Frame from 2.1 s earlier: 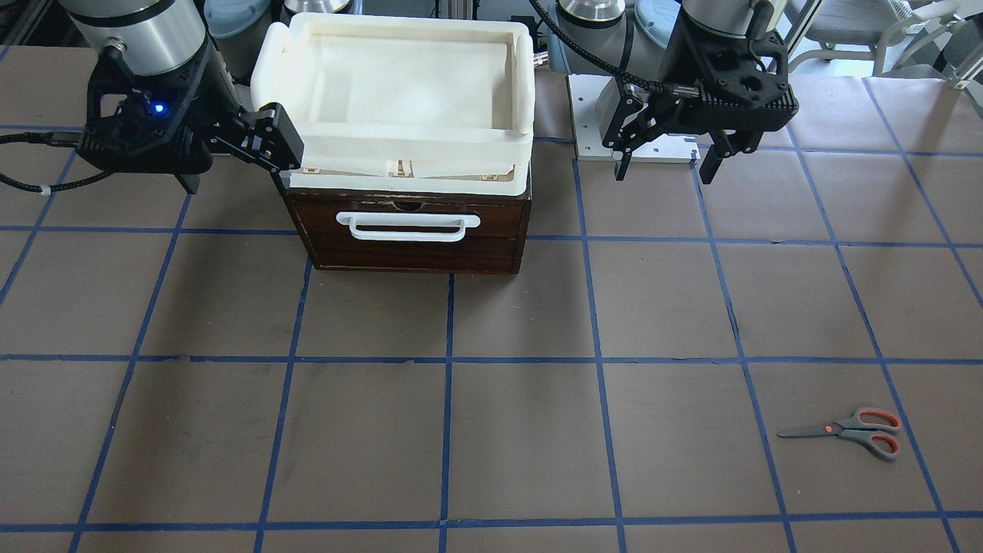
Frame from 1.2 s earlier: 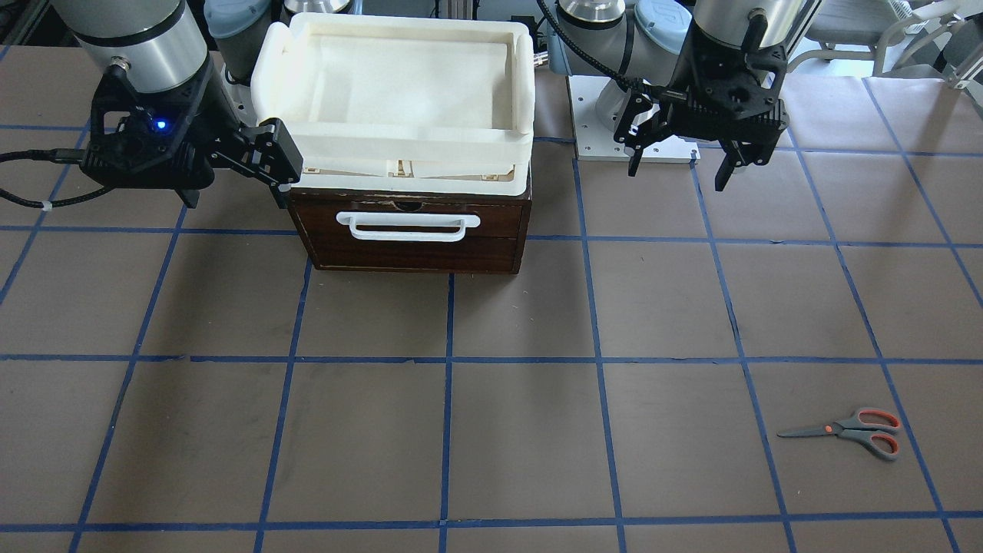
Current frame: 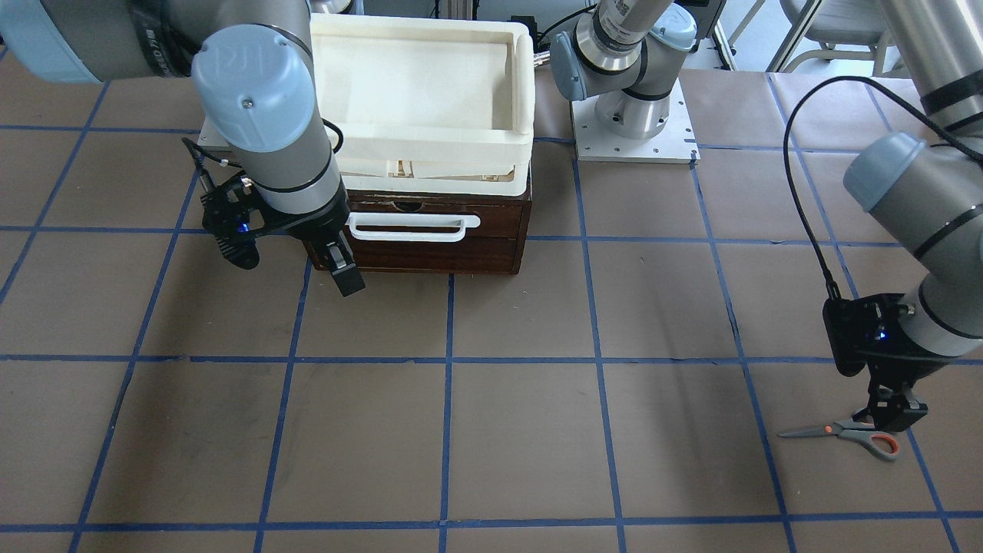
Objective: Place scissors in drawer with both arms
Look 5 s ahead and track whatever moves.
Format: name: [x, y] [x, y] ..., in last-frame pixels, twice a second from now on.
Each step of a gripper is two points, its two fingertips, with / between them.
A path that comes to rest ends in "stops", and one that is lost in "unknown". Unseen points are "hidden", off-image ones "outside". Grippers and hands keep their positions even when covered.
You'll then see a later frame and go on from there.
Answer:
robot's left gripper: [856, 415]/[839, 354] [854, 449]/[847, 393] [860, 446]/[845, 391] [858, 446]/[837, 392] [856, 453]/[838, 400] [853, 457]/[837, 406] [846, 451]/[835, 415] [843, 445]/[836, 423] [847, 444]/[841, 425] [847, 444]/[842, 425] [844, 432]/[839, 413]
robot's right gripper: [350, 278]/[324, 222] [381, 290]/[368, 232] [398, 294]/[392, 236] [409, 296]/[408, 238] [408, 290]/[408, 231] [406, 283]/[406, 224] [406, 282]/[406, 224] [407, 284]/[406, 227] [406, 282]/[406, 226] [408, 281]/[408, 225] [413, 292]/[411, 236]

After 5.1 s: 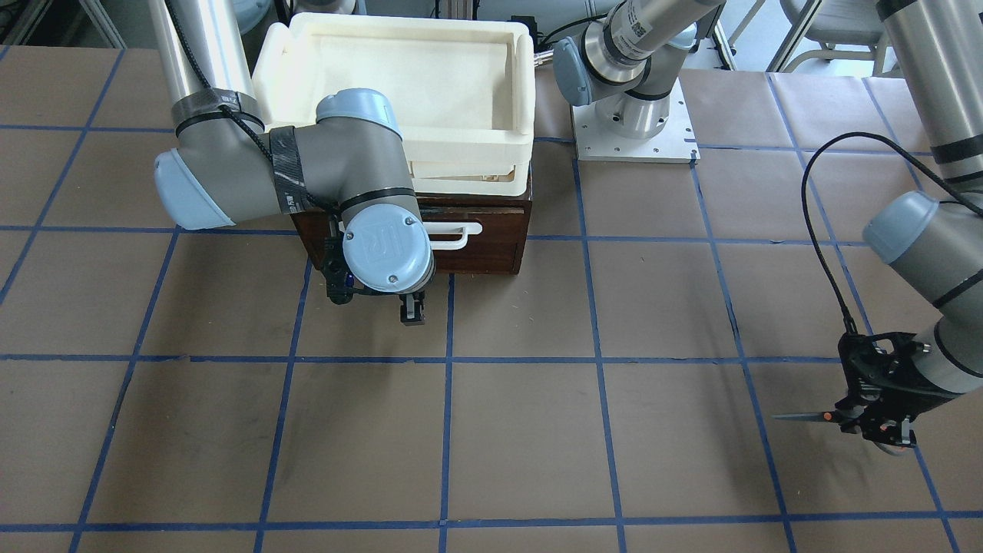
grey and orange scissors: [851, 419] [807, 376] [764, 332] [720, 289] [700, 278] [681, 268] [672, 263] stops
wooden drawer with white handle: [407, 217] [406, 223] [405, 229] [404, 235] [403, 246] [401, 257] [400, 267] [399, 273] stops
robot's left gripper: [844, 430]/[838, 410] [828, 407]/[823, 386] [787, 353]/[785, 332] [700, 294]/[699, 273] [644, 270]/[644, 250] [653, 270]/[651, 249] stops
robot's right gripper: [414, 294]/[411, 238] [415, 309]/[410, 252] [417, 323]/[409, 266] [415, 340]/[405, 283] [411, 360]/[399, 302] [406, 374]/[393, 316] [407, 389]/[390, 331] [409, 404]/[391, 344] [410, 406]/[391, 348] [408, 412]/[389, 353] [402, 404]/[383, 343]

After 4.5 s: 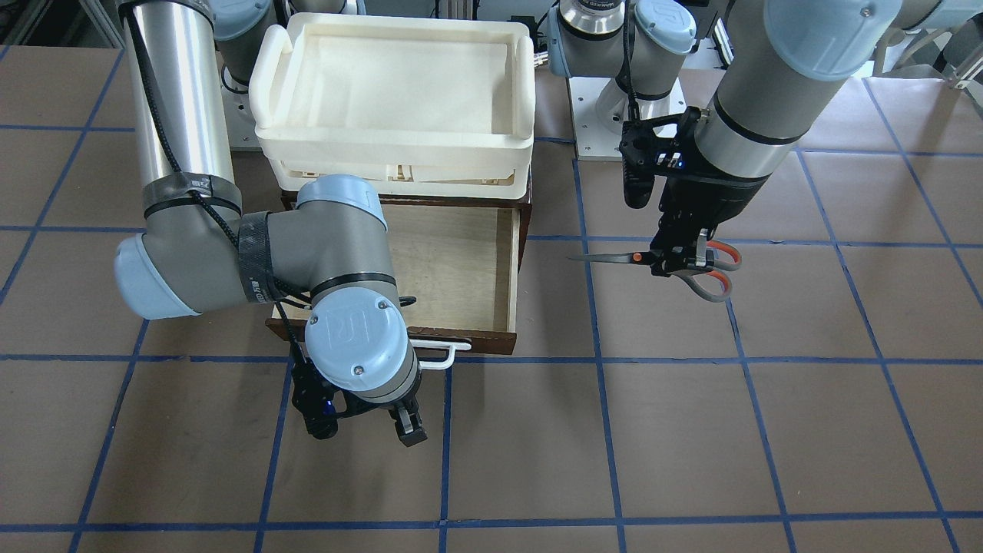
grey and orange scissors: [673, 263] [671, 264] [636, 266] [582, 268] [527, 271] [479, 273] [444, 273] stops
robot's left gripper: [658, 272]/[656, 251] [657, 273]/[655, 252] [646, 274]/[644, 253] [581, 266]/[581, 245] [517, 274]/[518, 254] [461, 283]/[461, 263] [433, 279]/[434, 260] stops
robot's right gripper: [408, 412]/[389, 353] [401, 402]/[382, 341] [386, 376]/[363, 313] [351, 329]/[301, 277] [303, 273]/[225, 248] [294, 242]/[210, 233] [310, 232]/[225, 233] [287, 232]/[202, 231] [275, 219]/[191, 216] [270, 217]/[187, 212] [272, 211]/[189, 207]

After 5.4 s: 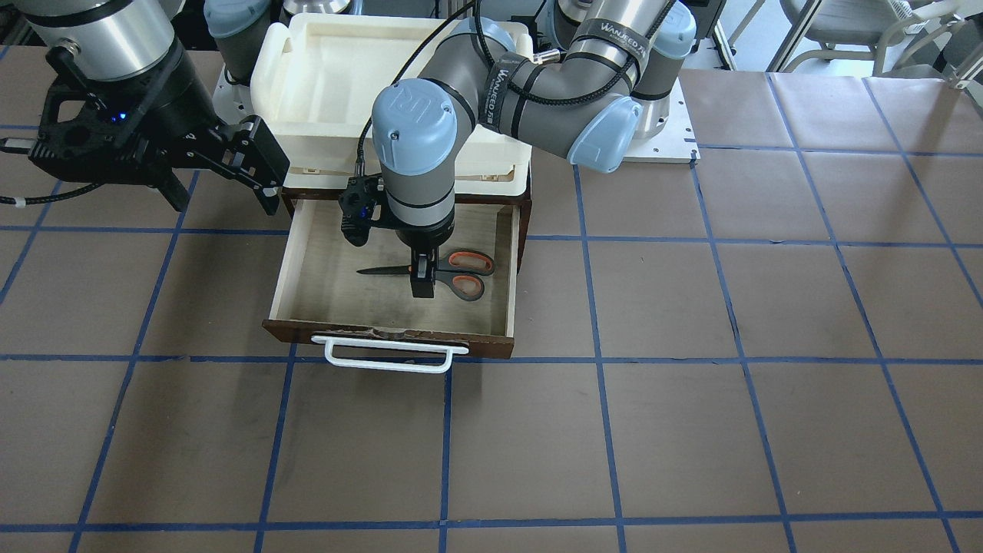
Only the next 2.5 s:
robot's left gripper: [426, 285]/[430, 242] [446, 284]/[440, 224] [620, 271]/[565, 216] [702, 235]/[624, 217] [695, 201]/[622, 197] [687, 205]/[614, 203]
robot's right gripper: [273, 208]/[191, 203] [262, 199]/[180, 191] [258, 187]/[176, 178] [262, 182]/[180, 173] stops

